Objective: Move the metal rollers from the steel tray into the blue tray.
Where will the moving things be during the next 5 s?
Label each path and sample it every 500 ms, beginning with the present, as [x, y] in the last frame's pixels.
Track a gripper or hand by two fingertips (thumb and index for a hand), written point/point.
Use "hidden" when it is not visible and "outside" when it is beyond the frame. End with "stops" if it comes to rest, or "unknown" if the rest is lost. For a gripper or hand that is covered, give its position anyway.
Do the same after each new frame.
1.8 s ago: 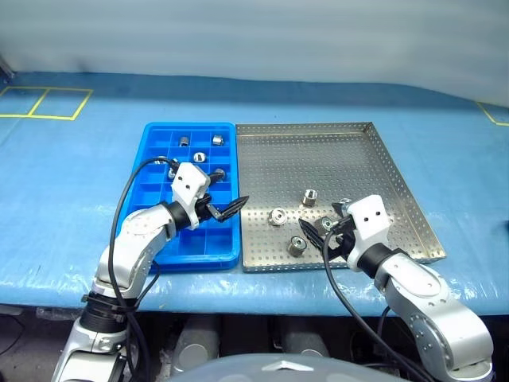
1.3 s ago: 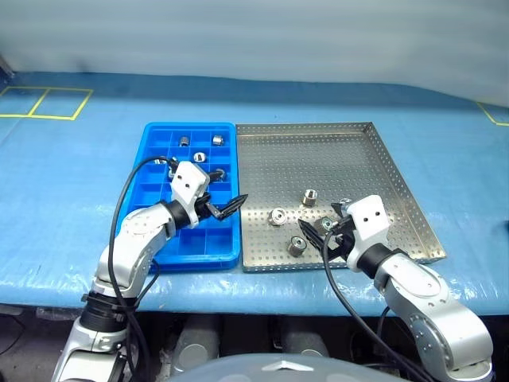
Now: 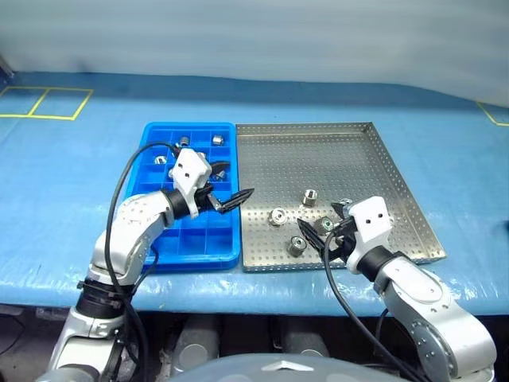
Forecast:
metal roller: [278, 216] [274, 216] [266, 212] [262, 205] [241, 177] [213, 148] hidden hidden hidden hidden [127, 208]
metal roller: [297, 246] [293, 245] [285, 243] [282, 242] [287, 244] [293, 246] hidden hidden [296, 248] [288, 245] [280, 241]
metal roller: [324, 225] [320, 224] [310, 220] [307, 219] [308, 219] hidden hidden [332, 228] hidden hidden [305, 218]
metal roller: [310, 197] [305, 197] [295, 194] [292, 193] [293, 193] hidden hidden hidden hidden hidden [289, 192]
metal roller: [344, 207] [340, 205] [329, 200] [325, 198] [332, 201] [342, 206] [347, 208] [351, 210] [347, 208] [335, 203] [322, 197]
metal roller: hidden hidden [353, 222] [349, 220] [355, 224] [365, 230] [370, 233] [375, 237] [371, 234] [359, 227] [347, 220]
left gripper: [230, 163]/[254, 189] [271, 171]/[283, 205] [280, 194]/[283, 222] [269, 199]/[269, 218] [247, 169]/[254, 183] [205, 141]/[222, 149] [186, 150]/[206, 156] [166, 160]/[191, 164] [192, 163]/[217, 176] [240, 190]/[247, 215] [288, 218]/[278, 253]
right gripper: [297, 218]/[331, 204] [299, 224]/[335, 211] [299, 229]/[336, 219] [296, 227]/[334, 216] [277, 215]/[313, 201] [255, 206]/[287, 187] [251, 209]/[282, 189] [247, 211]/[278, 191] [271, 218]/[305, 202] [296, 227]/[334, 216] [321, 236]/[363, 230]

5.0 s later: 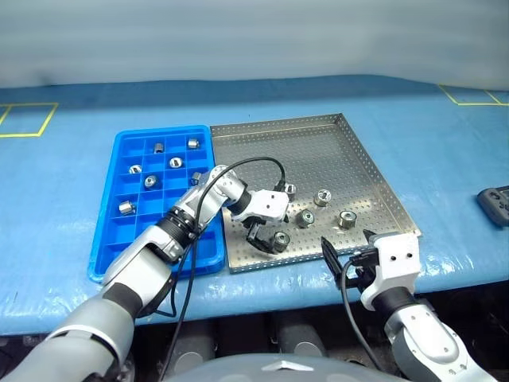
metal roller: [280, 241] [281, 242] [282, 216] [227, 182] [198, 189] [190, 201] [187, 213] [177, 220] [166, 224] [155, 229] [155, 229]
metal roller: [305, 218] [306, 218] [307, 219] hidden hidden [343, 235] hidden hidden hidden [306, 220] [310, 212]
metal roller: [289, 192] [290, 192] [292, 193] hidden hidden [330, 205] hidden hidden hidden [290, 192] hidden
metal roller: [322, 197] [323, 198] [324, 198] [344, 207] [360, 216] [365, 218] [360, 214] [349, 209] [336, 204] [324, 198] [324, 198]
metal roller: [347, 220] [348, 220] [348, 220] [367, 232] [384, 243] [389, 246] [383, 241] [372, 234] [360, 227] [348, 220] [348, 220]
left gripper: [288, 218]/[278, 253] [284, 226]/[277, 255] [280, 205]/[282, 227] [218, 178]/[234, 193] [189, 183]/[205, 199] [181, 192]/[197, 209] [209, 163]/[234, 189] [245, 172]/[266, 201] [280, 193]/[296, 223] [315, 213]/[326, 245] [322, 205]/[330, 231]
right gripper: [321, 236]/[363, 230] [316, 231]/[357, 223] [306, 223]/[345, 212] [255, 212]/[285, 190] [233, 216]/[260, 191] [231, 220]/[257, 194] [258, 215]/[289, 195] [281, 220]/[315, 206] [301, 228]/[340, 218] [322, 236]/[364, 231] [317, 230]/[358, 223]

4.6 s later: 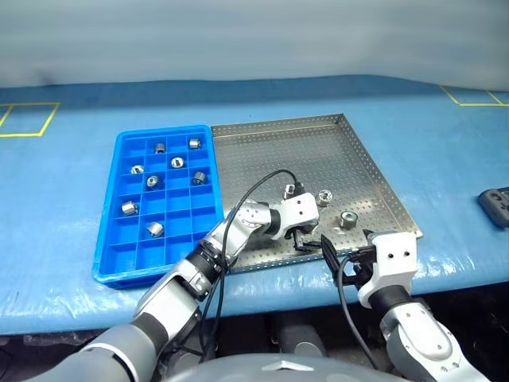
metal roller: [130, 208] [130, 208] [130, 208] hidden hidden [185, 185] hidden [130, 206] [136, 203] [141, 201] [146, 198]
metal roller: [155, 229] [155, 229] [156, 229] [176, 219] [192, 212] [203, 210] [192, 214] [167, 223] [161, 225] [165, 223] [170, 221]
metal roller: [306, 220] [311, 210] [316, 199] [236, 191] [183, 203] [162, 227] hidden [126, 261] [131, 258] [136, 255] [140, 251]
metal roller: [290, 192] hidden hidden [321, 201] [328, 204] [341, 210] hidden [290, 193] [296, 194] [301, 195] [290, 182]
metal roller: [324, 198] [324, 198] [324, 198] [344, 207] [363, 217] [377, 226] [366, 218] [338, 205] [330, 200] [335, 203] [341, 205]
metal roller: [348, 220] [348, 220] [348, 220] [368, 233] [387, 245] [400, 255] [388, 246] hidden [360, 226] [360, 227] [365, 229]
left gripper: [317, 215]/[324, 246] [323, 203]/[331, 228] [329, 190]/[338, 209] [248, 177]/[262, 194] [189, 189]/[208, 202] [158, 213]/[184, 221] [200, 177]/[230, 194] [246, 174]/[274, 195] [253, 187]/[281, 209] [247, 191]/[276, 213] [235, 183]/[266, 202]
right gripper: [321, 234]/[363, 229] [316, 230]/[357, 222] [310, 225]/[350, 215] [254, 218]/[284, 196] [217, 224]/[240, 193] [203, 240]/[222, 205] [247, 220]/[276, 197] [291, 196]/[322, 187] [292, 184]/[324, 182] [289, 192]/[312, 190] [281, 180]/[300, 177]

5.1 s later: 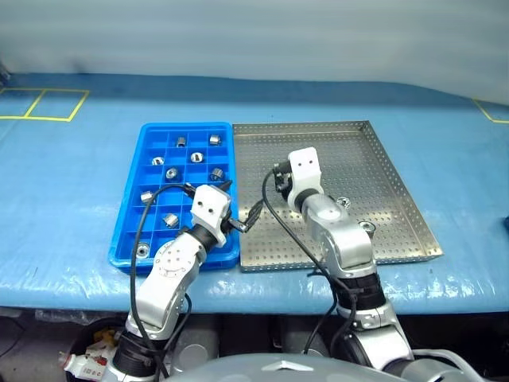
metal roller: [147, 197] [173, 188] [191, 182] [197, 180] [156, 193] [147, 198] [145, 199] [156, 194] [168, 190] [170, 189] [162, 192]
metal roller: [171, 220] [193, 213] [208, 208] [213, 207] [178, 216] [170, 221] [168, 222] hidden hidden [189, 214] [184, 216]
metal roller: [142, 250] hidden hidden hidden [147, 245] [140, 251] [138, 252] [147, 247] hidden hidden [153, 244]
metal roller: [288, 178] [244, 167] [233, 175] [237, 189] [202, 195] [193, 198] [191, 198] [201, 196] [213, 194] [214, 194] [208, 196]
metal roller: [342, 205] [367, 220] [386, 232] [392, 236] hidden [340, 205] [329, 196] [271, 173] [243, 190] [236, 209] [230, 216]
metal roller: [366, 230] [390, 249] [408, 263] [414, 268] hidden hidden [363, 228] [374, 237] [386, 245] [388, 246] [383, 242]
left gripper: [232, 181]/[263, 200] [208, 187]/[242, 202] [201, 192]/[238, 205] [214, 188]/[247, 208] [245, 188]/[275, 211] [268, 194]/[296, 223] [260, 193]/[289, 218] [224, 188]/[255, 210] [208, 199]/[240, 220] [217, 204]/[247, 227] [242, 201]/[270, 229]
right gripper: [278, 177]/[297, 173] [238, 173]/[253, 161] [227, 183]/[241, 169] [239, 186]/[262, 166] [326, 168]/[362, 167] [327, 191]/[353, 193] [317, 191]/[339, 190] [261, 173]/[279, 165] [233, 192]/[251, 181] [239, 200]/[264, 188] [274, 185]/[306, 175]

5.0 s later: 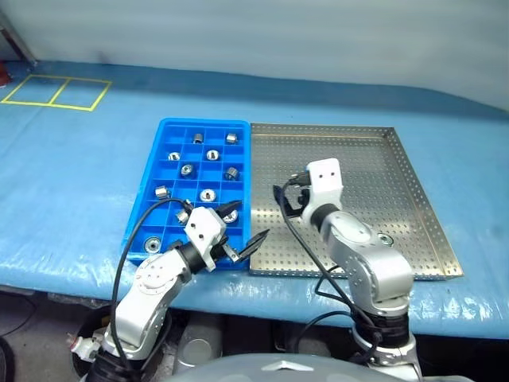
metal roller: [162, 192] [138, 203] [138, 203] [148, 198] [158, 194] [173, 188] [196, 181] [211, 178] [199, 181] [182, 186] [172, 189]
metal roller: [184, 216] [161, 225] [161, 225] hidden hidden [193, 213] [213, 208] [226, 206] [215, 206] [196, 204] [272, 159]
metal roller: [153, 244] [132, 257] [132, 257] [140, 252] [149, 246] hidden [181, 229] [192, 226] [187, 227] hidden hidden
metal roller: [208, 196] [185, 201] [185, 201] [194, 198] [204, 196] [218, 193] [239, 191] [252, 192] [245, 190] hidden [214, 194]
metal roller: [230, 216] [210, 216] [210, 216] [218, 215] [226, 214] [238, 213] hidden hidden [265, 214] hidden [334, 153]
metal roller: [383, 242] hidden [357, 227] [316, 213] [276, 199] [240, 196] [226, 224] [235, 236] [228, 237] [215, 239] [207, 241]
left gripper: [242, 201]/[270, 229] [275, 206]/[300, 240] [276, 213]/[299, 246] [249, 207]/[276, 237] [223, 201]/[253, 229] [195, 208]/[227, 232] [181, 208]/[216, 231] [194, 205]/[227, 230] [206, 202]/[235, 230] [211, 203]/[239, 232] [215, 205]/[242, 235]
right gripper: [274, 185]/[306, 175] [330, 200]/[367, 201] [344, 221]/[370, 220] [306, 211]/[329, 206] [268, 202]/[287, 191] [235, 204]/[252, 189] [224, 232]/[235, 215] [235, 239]/[259, 209] [252, 244]/[274, 216] stops
human hand: outside outside outside outside outside outside outside outside [264, 207]/[256, 199] [208, 208]/[204, 197] [269, 150]/[257, 156]

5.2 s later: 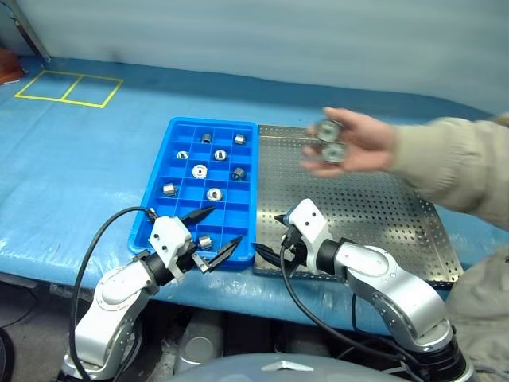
metal roller: [169, 189] [169, 189] [168, 190] [168, 190] [167, 191] [163, 191] [157, 193] [149, 197] [145, 200] [147, 199] [150, 197]
metal roller: [328, 131] hidden hidden hidden [288, 212] [286, 212] [282, 211] [276, 209] stops
metal roller: [214, 194] [214, 194] [213, 194] [212, 194] [211, 195] [209, 196] [207, 197] hidden [191, 199] hidden hidden
metal roller: [334, 153] hidden hidden hidden [368, 222] [347, 221] [344, 219] hidden hidden [330, 212] [332, 213]
metal roller: [205, 242] [205, 242] [204, 242] [204, 242] [202, 242] [200, 244] [196, 245] [189, 246] [186, 247] [187, 247] hidden
left gripper: [216, 206]/[243, 236] [216, 205]/[244, 234] [216, 204]/[244, 233] [218, 200]/[246, 229] [218, 200]/[245, 230] [219, 193]/[246, 222] [223, 182]/[250, 211] [232, 176]/[257, 205] [246, 180]/[268, 209] [242, 188]/[265, 215] [231, 186]/[258, 209]
right gripper: [252, 243]/[274, 216] [251, 243]/[274, 216] [249, 243]/[272, 218] [247, 246]/[270, 220] [244, 246]/[267, 219] [247, 242]/[272, 216] [261, 233]/[289, 211] [280, 220]/[312, 203] [272, 211]/[302, 197] [258, 212]/[281, 200] [266, 214]/[283, 202]
human hand: [324, 111]/[307, 130] outside [293, 224]/[274, 207] [506, 330]/[499, 309] [385, 245]/[372, 216] outside outside outside outside outside outside

